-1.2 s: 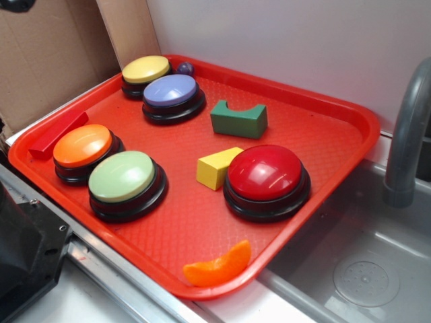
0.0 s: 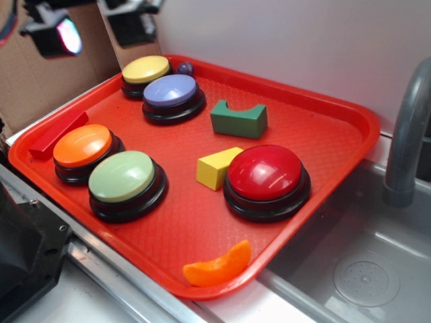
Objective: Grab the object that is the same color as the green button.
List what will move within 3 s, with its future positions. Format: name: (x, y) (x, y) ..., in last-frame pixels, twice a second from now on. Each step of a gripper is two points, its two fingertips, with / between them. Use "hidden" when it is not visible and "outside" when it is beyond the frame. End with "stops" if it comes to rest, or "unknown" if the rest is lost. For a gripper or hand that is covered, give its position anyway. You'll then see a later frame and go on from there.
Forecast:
green arch block: (239, 120) (239, 120) (239, 120) (240, 121) (241, 121) (234, 110) (211, 79)
robot's right gripper: (82, 62)/(140, 51) (145, 91)/(197, 68) (186, 117)/(231, 96) (204, 131)/(248, 111) (214, 138)/(248, 123) (214, 120)/(238, 114) (187, 82)/(213, 85)

